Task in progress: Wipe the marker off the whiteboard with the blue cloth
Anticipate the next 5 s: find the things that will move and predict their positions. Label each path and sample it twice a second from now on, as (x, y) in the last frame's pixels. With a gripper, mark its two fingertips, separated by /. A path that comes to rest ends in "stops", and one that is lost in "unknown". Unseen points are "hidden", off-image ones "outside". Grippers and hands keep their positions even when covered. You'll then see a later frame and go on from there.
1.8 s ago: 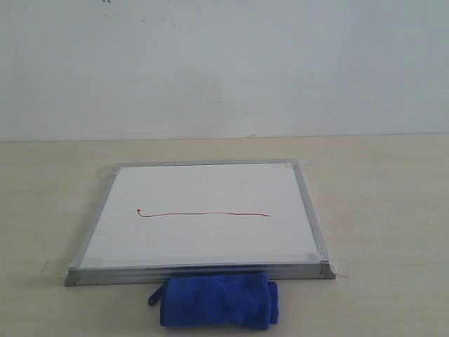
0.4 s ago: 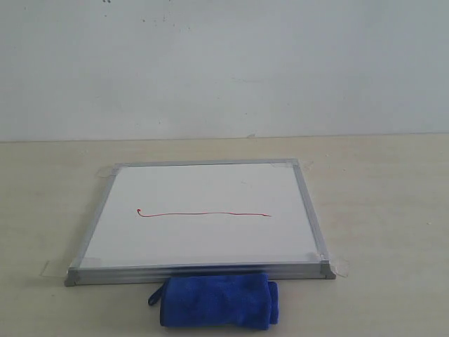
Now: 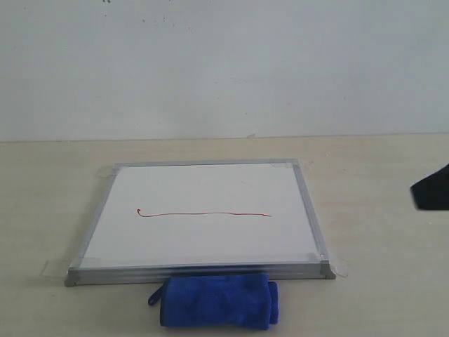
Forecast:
blue cloth: (219, 301) (219, 301) (219, 301) (219, 301) (219, 301) (219, 301) (219, 300) (203, 282) (278, 194) (289, 183) (278, 194)
robot's right gripper: (426, 190)/(426, 190) (245, 282)/(260, 256) (202, 306)/(216, 278) (212, 332)/(215, 296) (211, 328)/(215, 281) (213, 328)/(217, 282) (212, 329)/(217, 285) (199, 311)/(205, 297) (275, 162)/(286, 156) (266, 209)/(275, 204) (206, 230)/(215, 223)

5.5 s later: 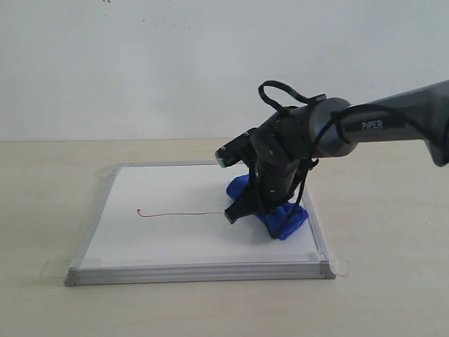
blue cloth: (267, 206) (274, 202) (277, 201) (257, 208) (234, 215) (245, 206) (243, 202) (242, 201) (235, 203) (199, 213) (176, 219)
robot's right gripper: (254, 219)/(263, 212) (258, 212)/(268, 206) (226, 232)/(234, 223) (249, 218)/(259, 213) (236, 217)/(246, 213) (209, 233)/(218, 225) (241, 208)/(251, 204) (228, 202)/(237, 196) (228, 212)/(238, 207) (233, 202)/(242, 197) (212, 206)/(222, 200)

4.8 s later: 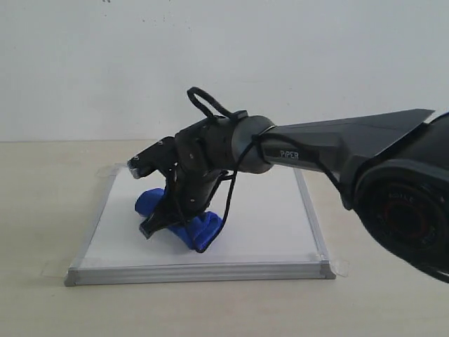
blue cloth: (178, 219) (174, 218) (169, 217) (164, 216) (170, 216) (168, 216) (153, 217) (137, 217) (198, 185) (185, 173) (177, 171)
robot's right gripper: (172, 225)/(181, 217) (204, 211)/(214, 206) (220, 201)/(230, 197) (156, 221)/(166, 215) (203, 210)/(213, 204) (206, 204)/(216, 198) (146, 227)/(156, 219) (183, 207)/(192, 201) (177, 200)/(187, 195) (189, 197)/(199, 192) (165, 168)/(176, 164)

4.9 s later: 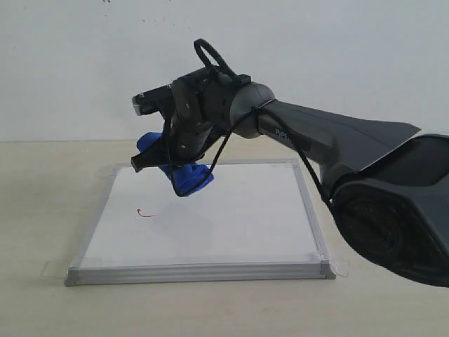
blue cloth: (175, 164) (184, 199) (148, 211) (158, 197) (130, 206) (159, 187) (144, 199) (138, 215) (200, 192) (144, 215) (187, 201)
robot's right gripper: (166, 169)/(176, 164) (173, 205)/(183, 200) (136, 219)/(146, 213) (152, 202)/(161, 196) (114, 216)/(124, 210) (147, 197)/(156, 191) (142, 205)/(151, 198) (124, 227)/(133, 219) (190, 197)/(198, 189) (141, 223)/(150, 215) (175, 214)/(184, 207)

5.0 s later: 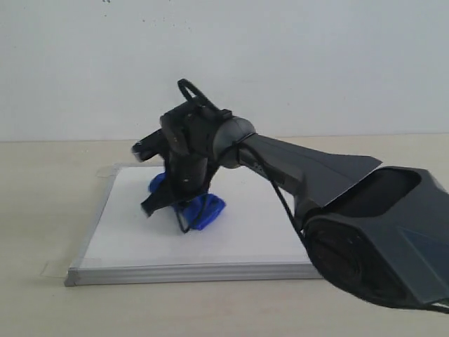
blue cloth: (187, 201) (227, 193) (168, 218) (156, 221) (205, 213) (327, 187) (344, 200) (350, 209) (345, 212) (340, 212) (337, 212)
robot's right gripper: (175, 214)/(184, 207) (218, 202)/(227, 195) (155, 232)/(165, 225) (139, 228)/(151, 221) (186, 221)/(197, 212) (305, 188)/(318, 184) (321, 210)/(334, 209) (335, 209)/(347, 207) (327, 216)/(339, 214) (319, 215)/(340, 213) (309, 215)/(349, 211)

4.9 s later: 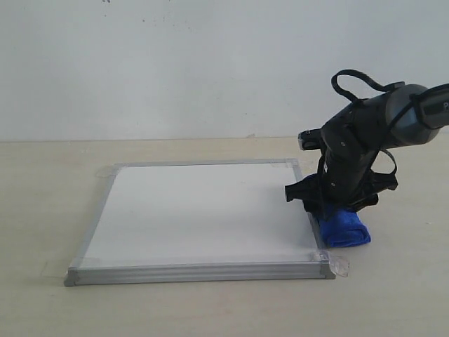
robot's right gripper: (310, 216)/(349, 211) (321, 180)/(341, 177) (327, 211)/(327, 211) (333, 190)/(333, 190) (344, 212)/(344, 212) (322, 192)/(322, 192) (349, 232)/(349, 232) (357, 185)/(357, 185) outside outside outside

